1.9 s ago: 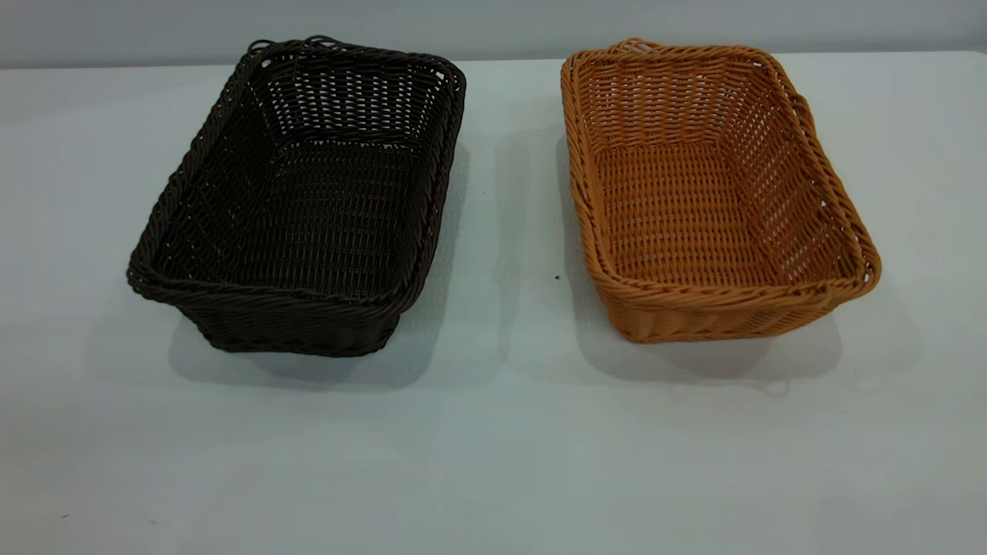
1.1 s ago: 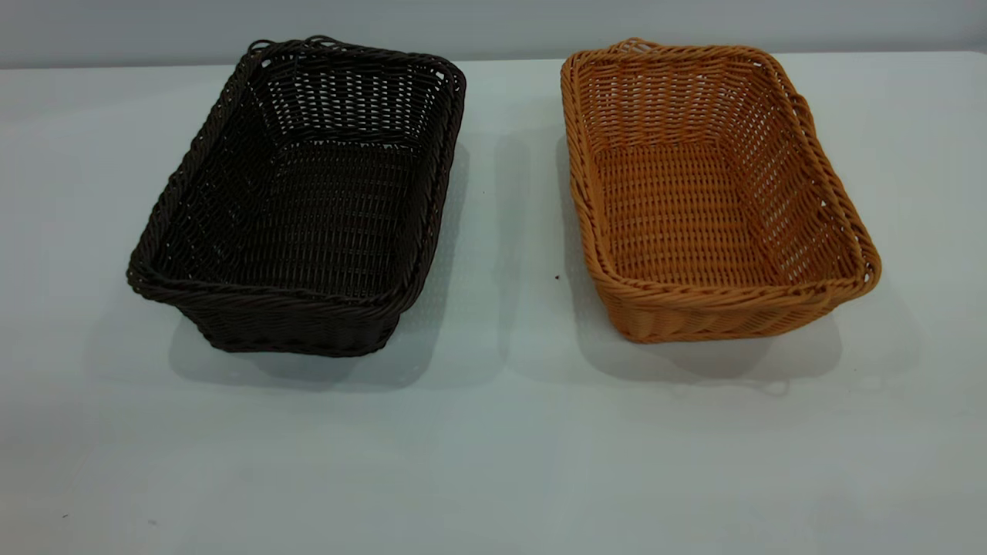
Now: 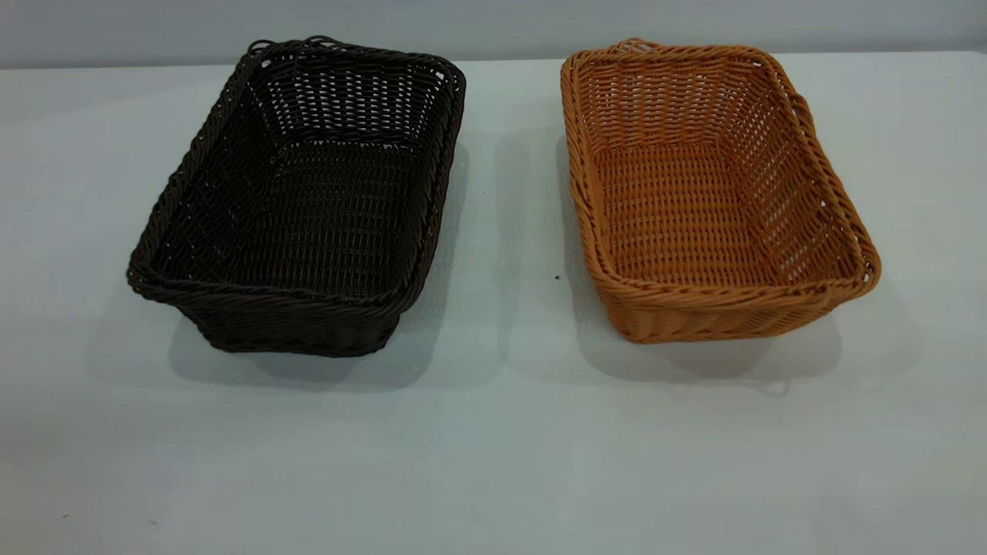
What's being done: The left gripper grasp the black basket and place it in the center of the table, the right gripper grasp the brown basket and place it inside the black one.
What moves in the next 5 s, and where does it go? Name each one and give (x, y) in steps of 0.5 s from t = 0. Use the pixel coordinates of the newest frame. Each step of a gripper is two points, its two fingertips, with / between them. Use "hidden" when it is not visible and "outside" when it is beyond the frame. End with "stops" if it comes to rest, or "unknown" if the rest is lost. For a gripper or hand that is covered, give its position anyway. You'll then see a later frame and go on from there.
black wicker basket: (302, 200) (302, 200) (302, 200) (302, 200) (302, 200) (302, 200) (302, 200) (302, 200) (303, 198) (359, 206) (422, 240)
brown wicker basket: (711, 193) (711, 193) (711, 193) (711, 193) (712, 191) (714, 188) (714, 188) (714, 188) (699, 160) (708, 40) (690, 19)
robot's left gripper: outside outside outside outside outside outside (81, 101)/(152, 103) (182, 189)/(240, 194) (216, 201)/(224, 202) (273, 171)/(278, 176) (422, 159)/(422, 167)
robot's right gripper: outside outside (876, 145)/(939, 229) (621, 199)/(662, 296) (666, 234)/(693, 307) (703, 277)/(727, 345) (715, 278)/(739, 346) (720, 282)/(743, 347) (735, 295)/(738, 303) (752, 35)/(756, 44) (837, 13)/(844, 19)

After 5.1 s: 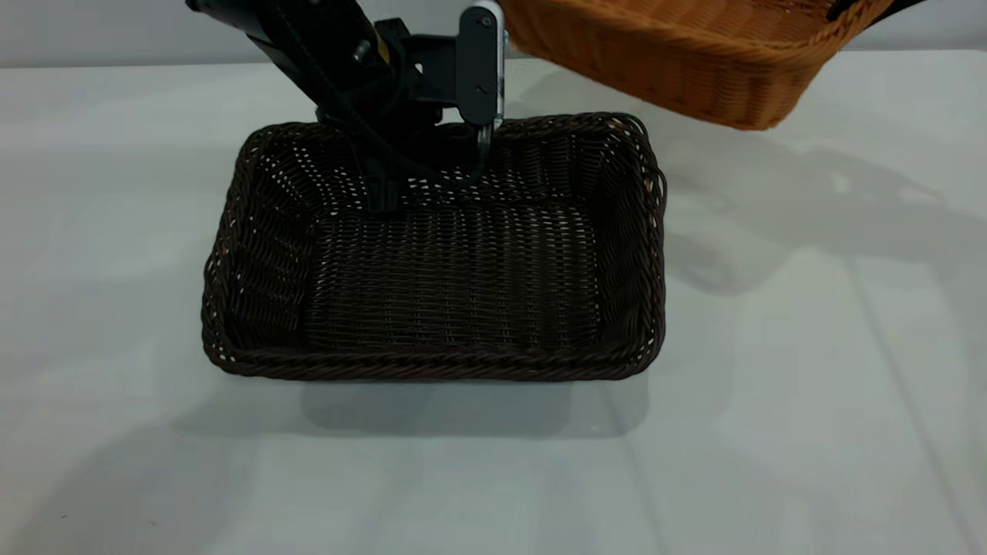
brown wicker basket: (683, 22) (680, 18) (675, 5) (632, 11) (539, 35) (513, 42) (479, 63) (442, 126) (441, 202) stops
robot's left gripper: (433, 166)/(432, 174) (439, 167)/(439, 181) (449, 116)/(456, 166) outside outside stops
robot's right gripper: (837, 14)/(843, 19) (833, 10)/(839, 16) outside/(833, 0) outside (722, 18)/(730, 25) (701, 20)/(708, 27) (690, 29)/(698, 37) (624, 69)/(634, 75) (623, 190)/(634, 195) (596, 182)/(646, 206) (609, 161)/(663, 184)

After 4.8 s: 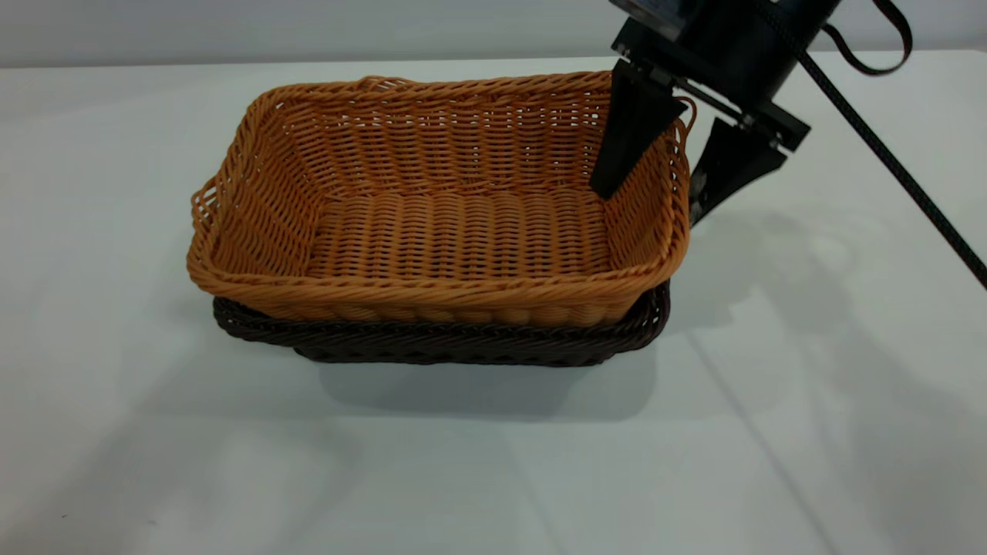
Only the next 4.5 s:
robot's right gripper: (602, 187)/(659, 214) (639, 28)/(697, 50) outside outside stops

